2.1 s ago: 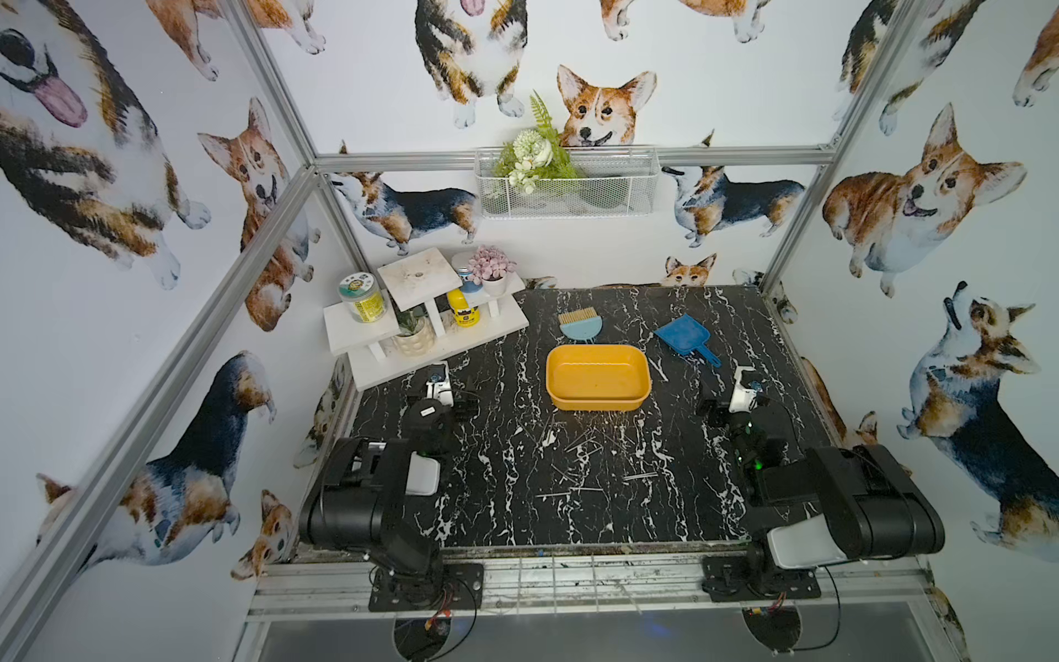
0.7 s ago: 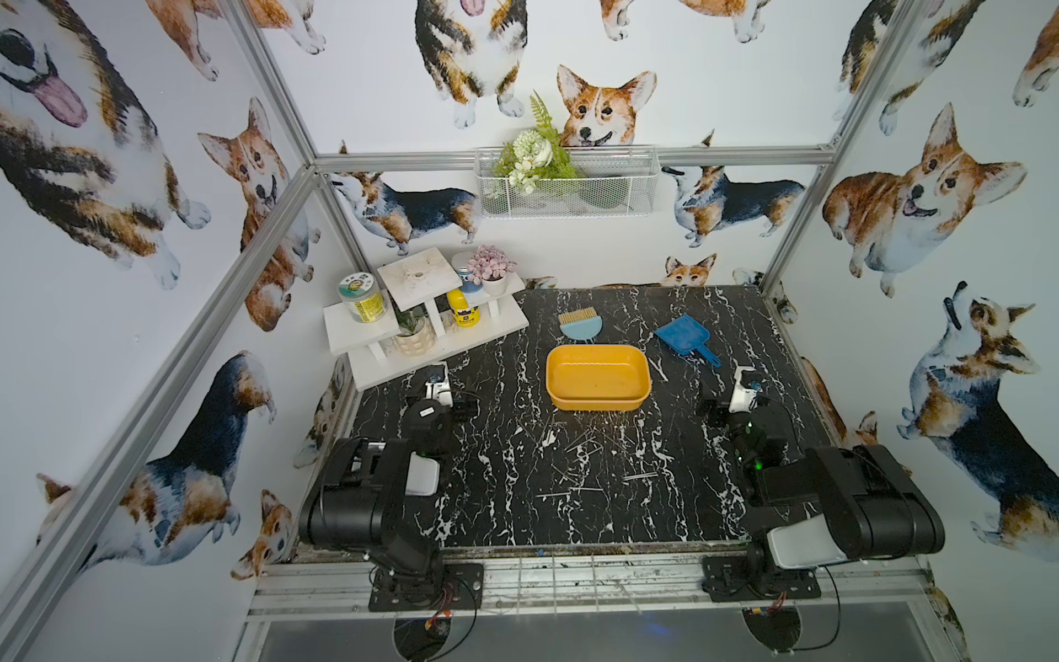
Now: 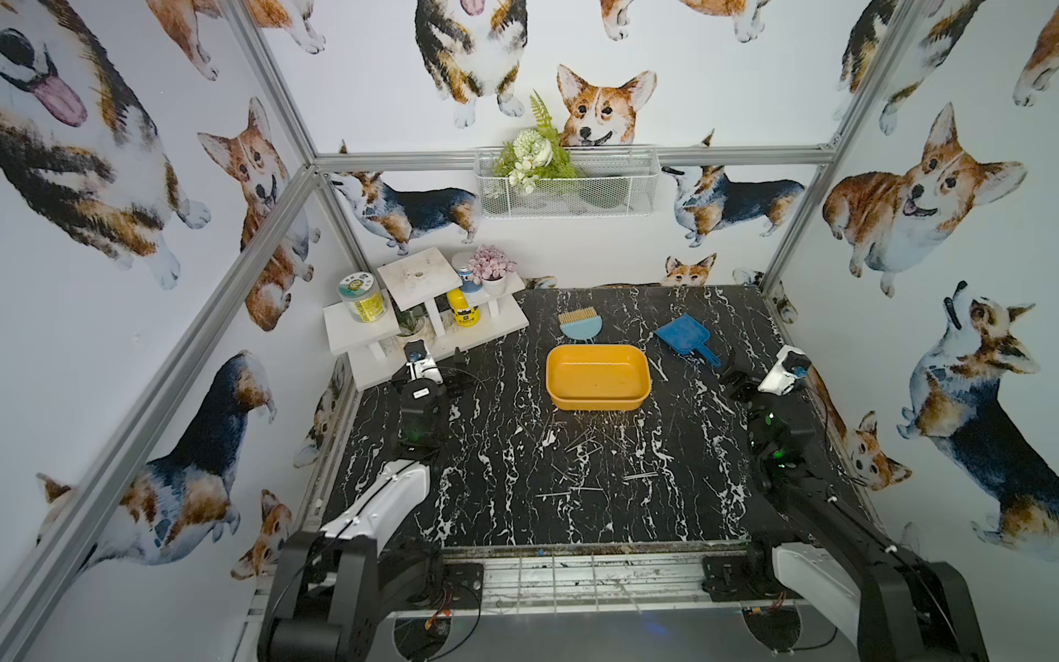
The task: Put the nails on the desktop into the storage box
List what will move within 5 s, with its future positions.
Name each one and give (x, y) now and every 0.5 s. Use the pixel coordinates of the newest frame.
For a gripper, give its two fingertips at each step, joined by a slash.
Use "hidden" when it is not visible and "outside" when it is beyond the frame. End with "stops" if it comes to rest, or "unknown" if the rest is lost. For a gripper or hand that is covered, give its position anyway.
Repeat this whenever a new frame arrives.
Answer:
left gripper: (458, 379)/(462, 391) (452, 376)/(462, 391) (485, 386)/(492, 400) (518, 397)/(523, 409) (517, 405)/(523, 416) (512, 413)/(523, 419) stops
right gripper: (723, 387)/(726, 374) (740, 379)/(746, 364) (688, 396)/(690, 382) (637, 414)/(634, 401) (632, 413)/(628, 400) (631, 416)/(628, 403) (634, 419)/(631, 406) (637, 420)/(633, 407) (638, 422)/(635, 409) stops

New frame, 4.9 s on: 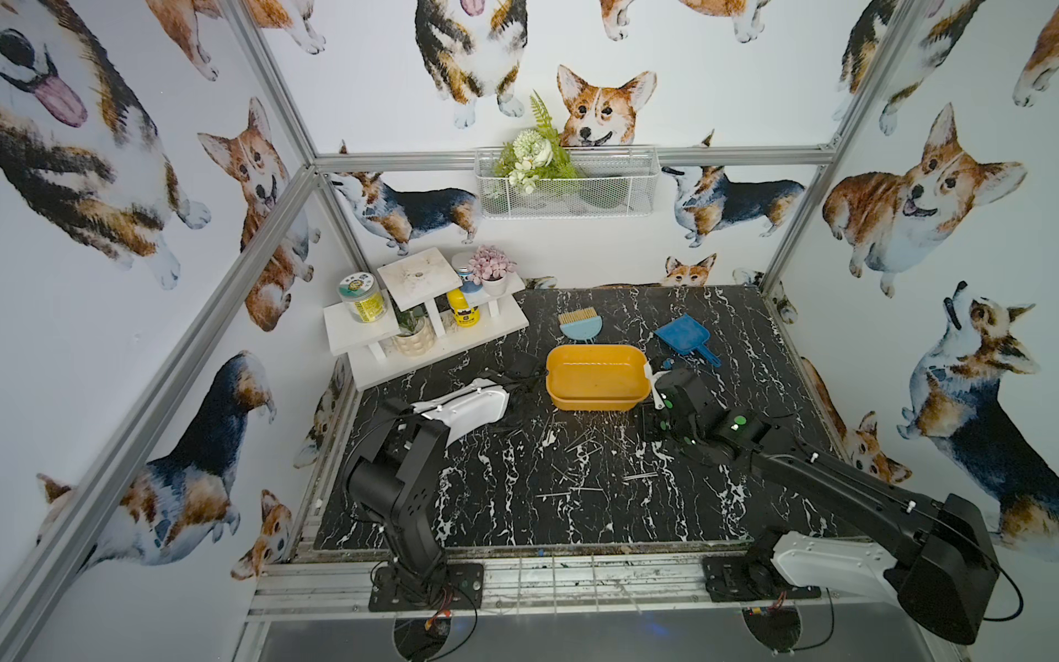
left gripper: (513, 419)/(518, 420) (520, 402)/(525, 404) (545, 373)/(550, 373) (582, 363)/(588, 362) (582, 364)/(590, 362) (581, 361)/(595, 360) (552, 397)/(564, 395) (535, 431)/(548, 430) (531, 440)/(545, 439) stops

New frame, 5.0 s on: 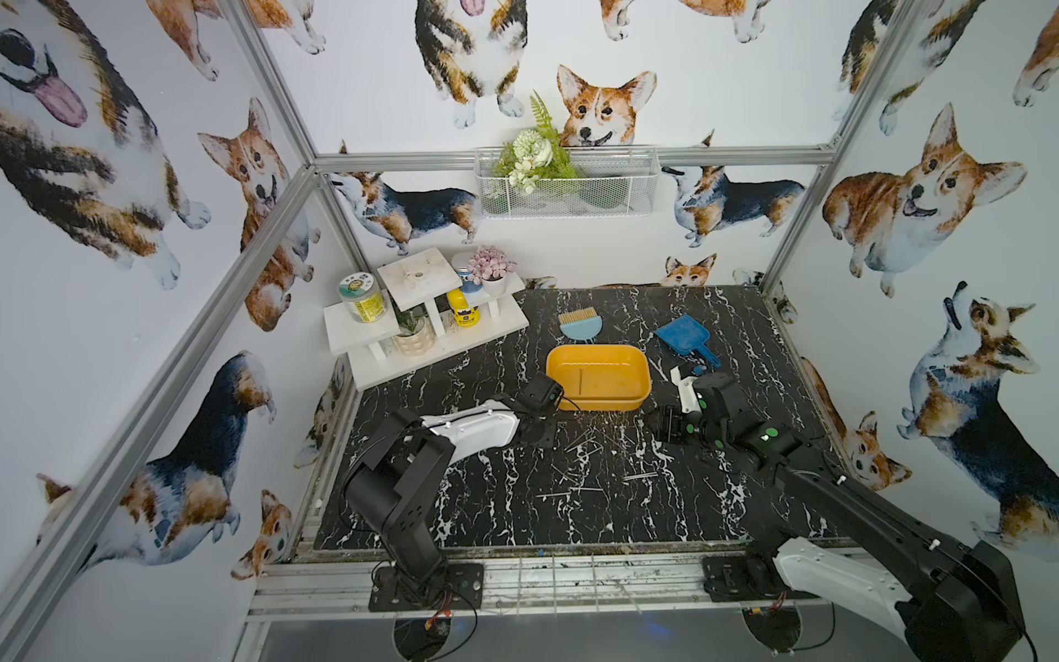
thin metal nail: (539, 442) (539, 442) hidden hidden hidden (586, 384) (595, 384) (611, 380) stops
left gripper: (534, 444)/(548, 444) (537, 446)/(545, 446) (539, 451)/(544, 451) (536, 449)/(541, 449) (562, 398)/(567, 398) (580, 385)/(585, 385) (578, 379)/(590, 379) (564, 392)/(576, 392) (545, 420)/(556, 420) (545, 428)/(557, 428) (547, 434)/(558, 434)

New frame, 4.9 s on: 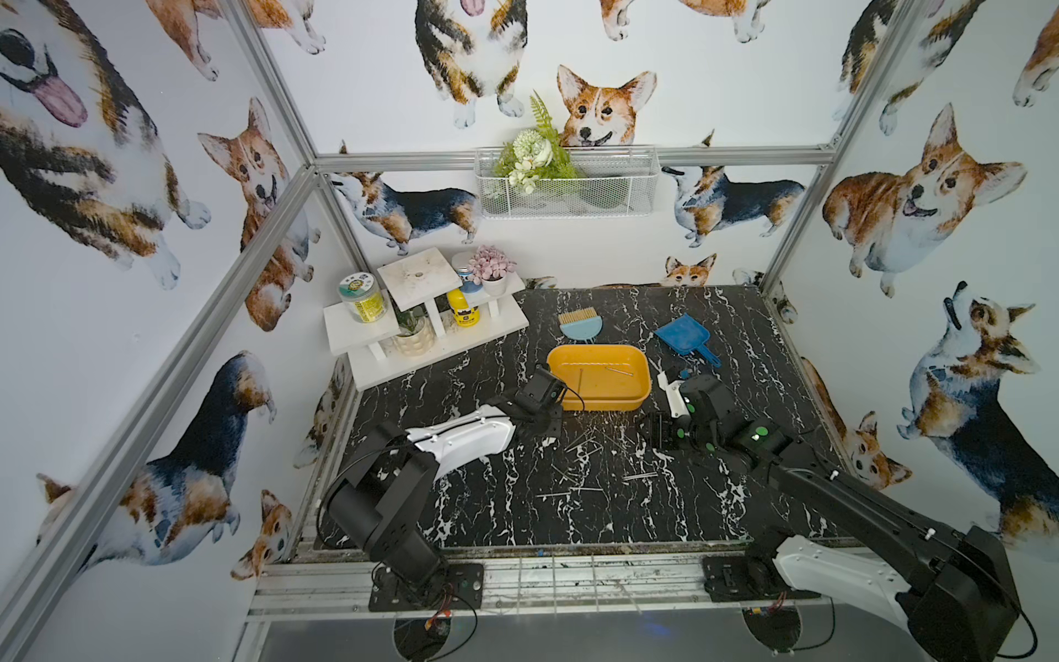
left gripper: (546, 434)/(558, 434) (550, 438)/(562, 438) (554, 441)/(563, 441) (553, 444)/(558, 444) (546, 450)/(551, 450) (535, 451)/(542, 451) (522, 440)/(532, 440) (528, 436)/(540, 436) (544, 436)/(556, 436) (550, 437)/(562, 437) (552, 438)/(564, 438)

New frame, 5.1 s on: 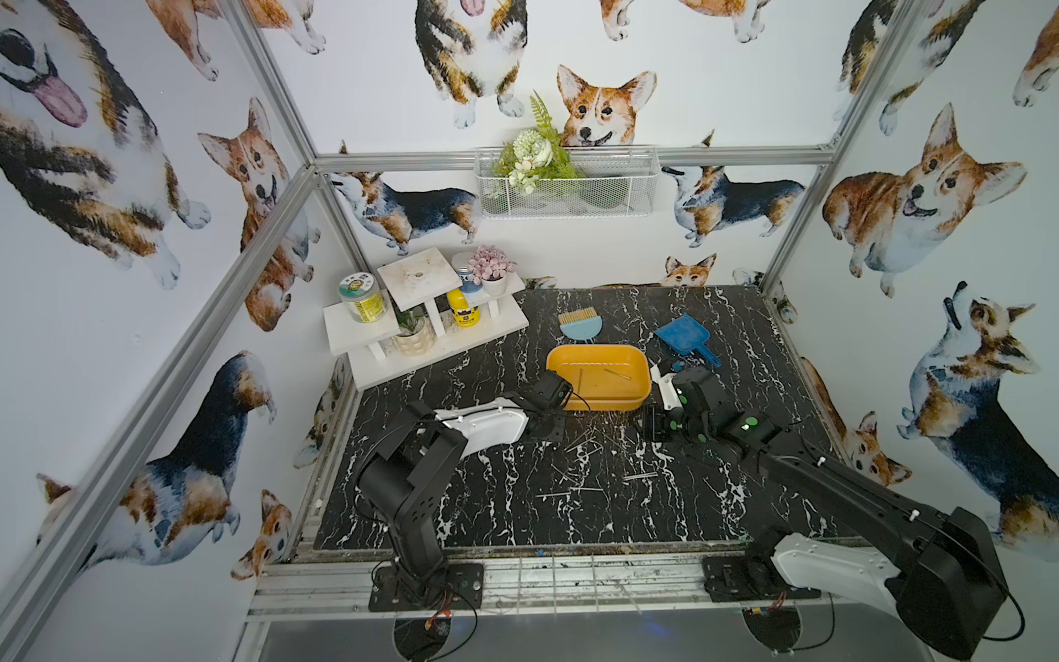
left gripper: (553, 439)/(564, 439) (557, 441)/(563, 441) (554, 449)/(559, 449) (555, 425)/(560, 425) (575, 384)/(580, 384) (596, 368)/(602, 368) (599, 361)/(610, 361) (585, 367)/(598, 367) (555, 405)/(567, 405) (527, 443)/(539, 443) (521, 454)/(532, 454)
right gripper: (634, 432)/(630, 419) (637, 432)/(633, 419) (637, 434)/(634, 420) (630, 430)/(627, 417) (621, 421)/(617, 408) (620, 413)/(614, 399) (627, 412)/(620, 399) (632, 422)/(625, 409) (628, 446)/(622, 433) (615, 475)/(608, 463) (607, 486)/(601, 475)

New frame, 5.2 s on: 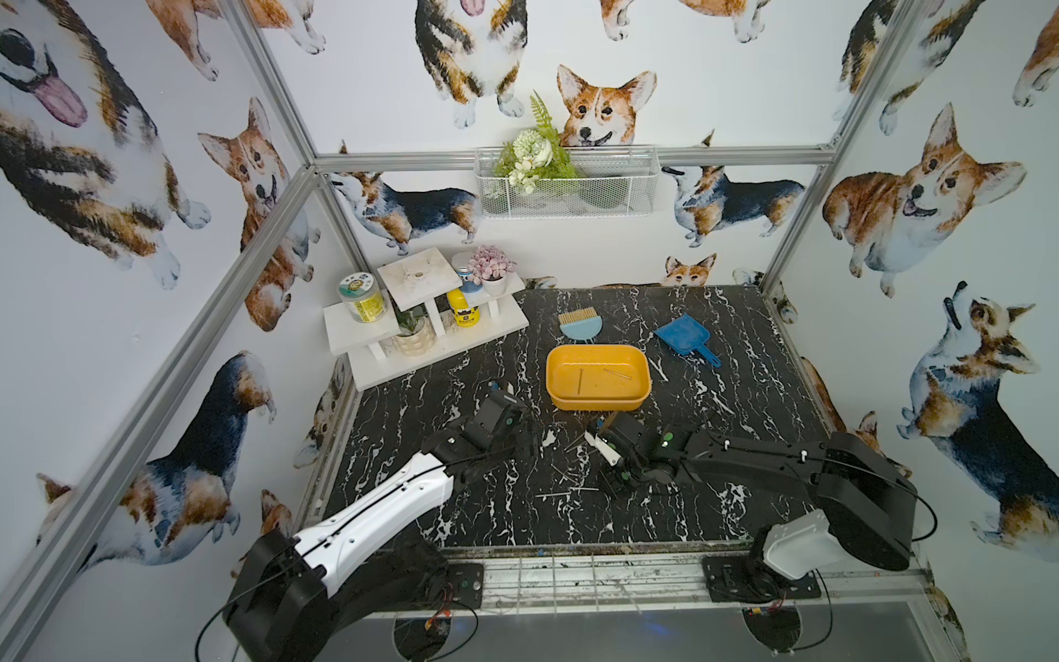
thin metal nail: (586, 488) (586, 488) (586, 488) (586, 488) (586, 488) (585, 488) (585, 488) (589, 487) (595, 464) (597, 412) (597, 379)
thin metal nail: (553, 495) (553, 495) (553, 495) (553, 495) (553, 495) (553, 495) (548, 506) (538, 528) (533, 535) stops
right gripper: (604, 492)/(597, 480) (602, 493)/(596, 482) (599, 495)/(594, 483) (597, 495)/(592, 483) (596, 494)/(592, 484) (593, 492)/(590, 486) (591, 490)/(590, 487) (596, 489)/(594, 485) (604, 466)/(602, 461) (609, 413)/(607, 408) (609, 381)/(607, 376)

